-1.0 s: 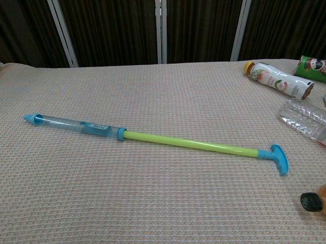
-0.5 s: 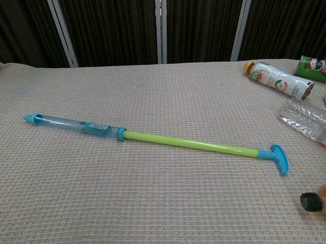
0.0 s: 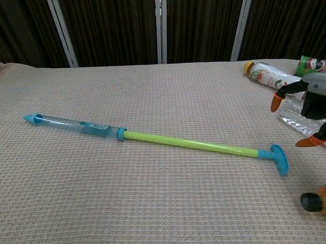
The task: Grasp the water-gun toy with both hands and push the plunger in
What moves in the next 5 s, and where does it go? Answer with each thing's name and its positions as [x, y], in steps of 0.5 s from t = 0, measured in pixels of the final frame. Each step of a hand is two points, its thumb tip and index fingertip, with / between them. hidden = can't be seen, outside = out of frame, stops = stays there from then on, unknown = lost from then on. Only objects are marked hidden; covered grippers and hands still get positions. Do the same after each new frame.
blue and green water gun: [156, 139] [156, 139] [156, 139] [158, 138] [162, 136] [166, 134] [167, 133] [167, 129] [161, 119] [153, 114] [149, 114]
left robot hand: outside outside outside outside [39, 130]/[58, 102] [43, 134]/[60, 109] [51, 133]/[63, 119] [55, 128]/[63, 119] [64, 120]/[70, 111] [80, 117]/[86, 107] [89, 118]/[95, 107]
right robot hand: [296, 145]/[273, 111] [267, 155]/[256, 136] [259, 161]/[255, 149] [262, 158]/[260, 147] [268, 152]/[266, 141] [274, 147]/[271, 136] [275, 146]/[272, 135] [275, 142]/[273, 131] [260, 131]/[257, 121] [232, 126]/[230, 115] [216, 125]/[214, 115]

